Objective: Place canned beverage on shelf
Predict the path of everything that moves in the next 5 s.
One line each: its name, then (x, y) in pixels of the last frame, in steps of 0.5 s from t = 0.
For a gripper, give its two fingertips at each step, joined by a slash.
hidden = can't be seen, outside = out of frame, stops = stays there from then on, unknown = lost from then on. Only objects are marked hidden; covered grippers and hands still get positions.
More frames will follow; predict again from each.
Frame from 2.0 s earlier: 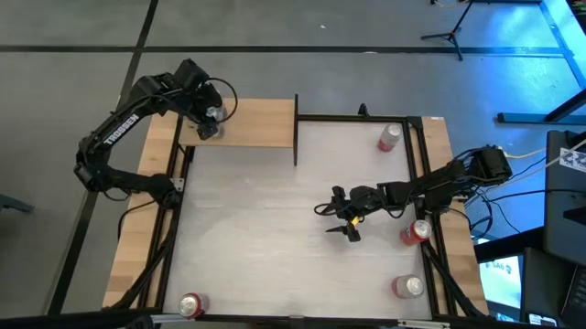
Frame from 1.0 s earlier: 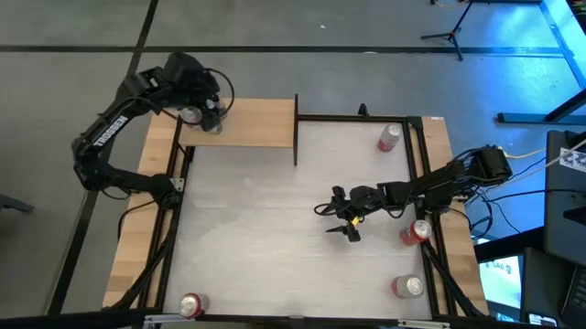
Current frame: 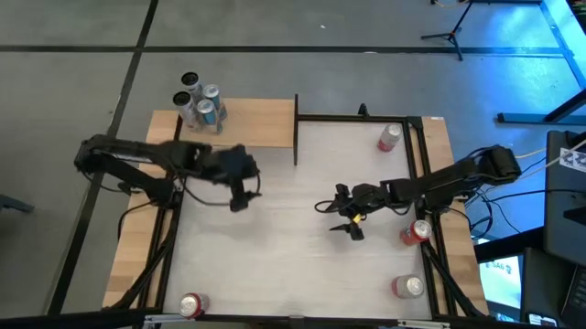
robot's left gripper: (261, 172)/(262, 194) (278, 193)/(277, 214) (277, 199)/(276, 219) stops
robot's right gripper: (329, 229)/(324, 212) (345, 194)/(349, 176) (372, 137)/(386, 125) (378, 131)/(392, 122) (387, 132)/(401, 124) (386, 133)/(401, 125) (385, 136)/(399, 127) (377, 143)/(389, 132) (366, 156)/(374, 141) (357, 174)/(361, 157) (350, 196)/(350, 178)

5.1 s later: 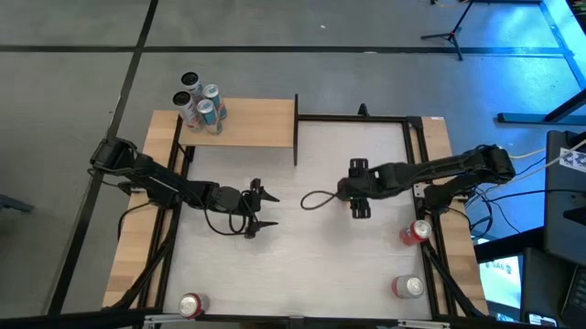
silver and red can: hidden (351, 192) (349, 189) (347, 186) (348, 181) (347, 178) (347, 177) (347, 177) (347, 177) (348, 177) (349, 170)
robot's right gripper: (349, 199)/(348, 181) (348, 199)/(353, 181) (350, 200)/(357, 184) (352, 190)/(360, 174) (359, 181)/(368, 166) (351, 188)/(359, 173) (359, 178)/(368, 163) (349, 184)/(358, 168) (347, 183)/(356, 168) (348, 181)/(357, 165) (362, 168)/(371, 154)

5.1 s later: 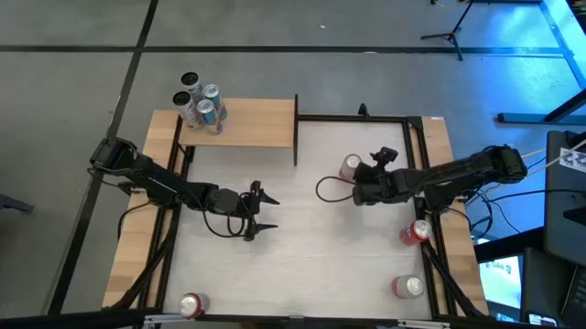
silver and red can: (350, 168) (350, 168) (350, 168) (350, 168) (350, 168) (350, 168) (351, 168) (351, 169) (351, 169) (350, 168) (334, 179)
robot's right gripper: (362, 168)/(371, 154) (353, 174)/(359, 158) (353, 161)/(361, 145) (351, 167)/(359, 147) (350, 165)/(357, 150) (348, 171)/(355, 156) (349, 172)/(355, 157) (348, 172)/(355, 157) (348, 175)/(356, 158) (349, 173)/(355, 159) (336, 182)/(340, 167)

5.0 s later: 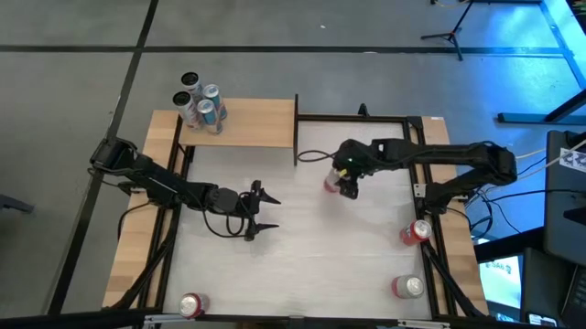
silver and red can: (334, 179) (316, 192) (309, 194) stops
robot's left gripper: (281, 204)/(279, 225) (281, 203)/(280, 225) (281, 204)/(280, 225) (281, 203)/(280, 225) (282, 204)/(280, 225) (284, 186)/(287, 210) (288, 190)/(289, 215) (308, 180)/(312, 203) (317, 179)/(321, 201) (314, 178)/(319, 200) (313, 182)/(316, 198)
robot's right gripper: (336, 182)/(340, 167) (318, 193)/(321, 178) (310, 197)/(312, 180) (317, 197)/(320, 175) (341, 193)/(344, 171) (341, 179)/(348, 157) (340, 177)/(347, 153) (356, 177)/(361, 151) (364, 179)/(367, 153) (358, 180)/(362, 155) (357, 180)/(361, 155)

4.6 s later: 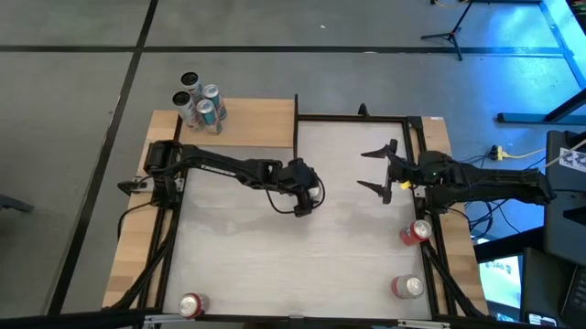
silver and red can: (311, 194) (311, 193) (296, 180) (264, 130) (251, 112) (241, 105) stops
robot's left gripper: (314, 179)/(318, 201) (314, 183)/(316, 198) (299, 168)/(301, 185) (264, 117)/(271, 133) (250, 99)/(256, 113) (242, 92)/(248, 105) (238, 92)/(245, 106) (237, 91)/(245, 105) (233, 83)/(244, 101) (234, 85)/(245, 106) (228, 83)/(239, 104)
robot's right gripper: (357, 180)/(361, 155) (357, 180)/(361, 155) (357, 180)/(361, 155) (357, 180)/(361, 154) (356, 180)/(360, 155) (343, 182)/(347, 157) stops

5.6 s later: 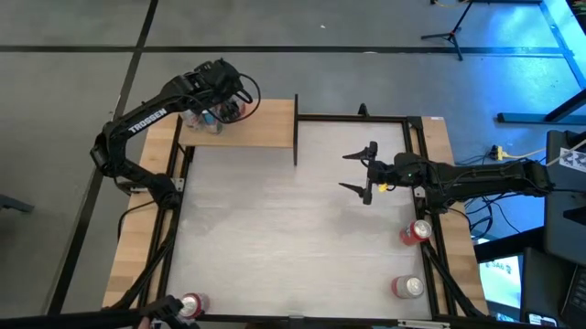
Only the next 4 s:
robot's left gripper: (220, 80)/(232, 100) (244, 92)/(254, 114) (279, 161)/(278, 185) (294, 210)/(287, 234) (299, 216)/(291, 242) (311, 230)/(307, 256) (318, 237)/(314, 265) stops
robot's right gripper: (339, 183)/(343, 158) (339, 183)/(343, 158) (339, 185)/(342, 161) (345, 202)/(345, 179) (370, 245)/(366, 218) (407, 284)/(407, 257) (415, 293)/(416, 267) (410, 296)/(412, 269) (405, 293)/(408, 267)

